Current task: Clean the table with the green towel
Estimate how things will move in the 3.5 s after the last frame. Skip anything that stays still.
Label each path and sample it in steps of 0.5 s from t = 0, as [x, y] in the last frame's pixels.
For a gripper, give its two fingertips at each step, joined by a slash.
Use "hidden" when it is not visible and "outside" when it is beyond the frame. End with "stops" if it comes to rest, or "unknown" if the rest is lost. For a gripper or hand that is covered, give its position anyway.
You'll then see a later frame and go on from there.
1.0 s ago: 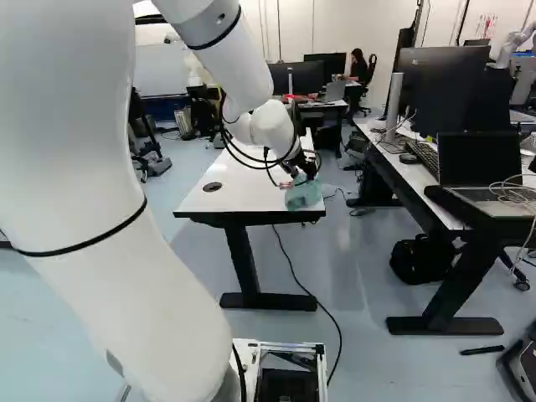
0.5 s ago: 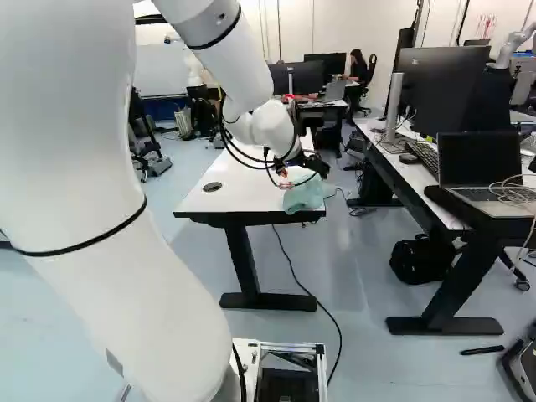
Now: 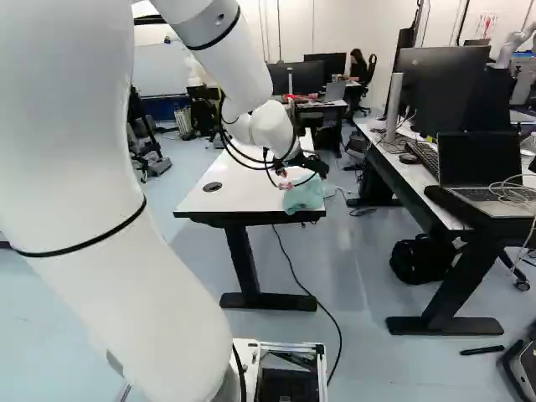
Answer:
black robot gripper: [290, 173]/[326, 177] [288, 171]/[318, 178] [286, 169]/[311, 178] [276, 174]/[296, 181] [265, 184]/[282, 187] [266, 188]/[274, 193] [266, 190]/[270, 197] [264, 191]/[269, 199]

